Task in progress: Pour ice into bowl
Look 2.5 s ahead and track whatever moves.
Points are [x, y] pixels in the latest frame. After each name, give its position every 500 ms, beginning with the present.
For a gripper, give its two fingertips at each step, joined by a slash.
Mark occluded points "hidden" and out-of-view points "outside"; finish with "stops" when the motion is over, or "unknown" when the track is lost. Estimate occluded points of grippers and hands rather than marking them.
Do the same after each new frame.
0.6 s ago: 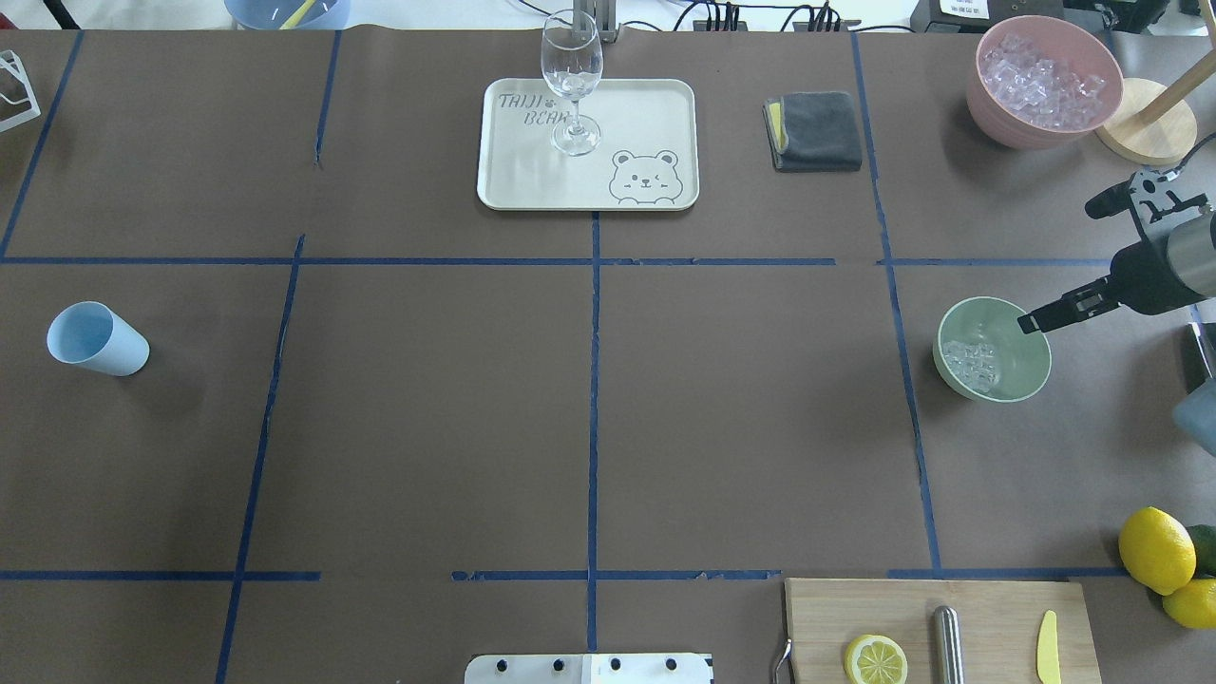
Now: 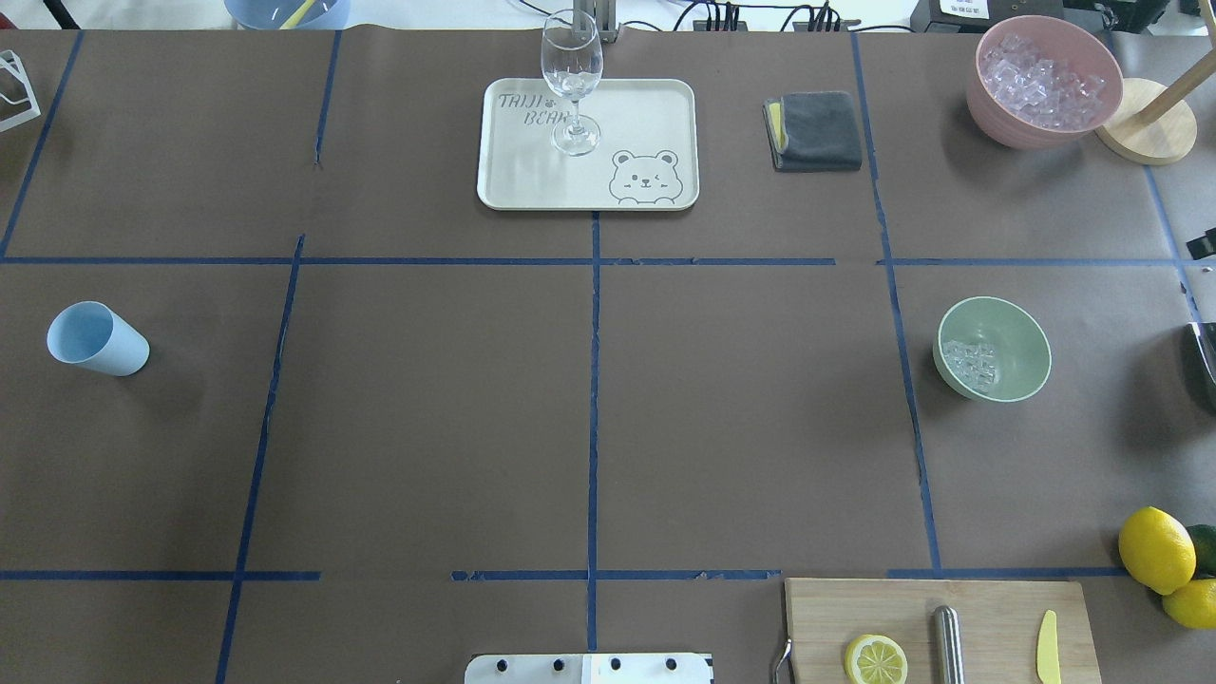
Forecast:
robot's right gripper: [1190, 252]/outside outside outside outside outside outside

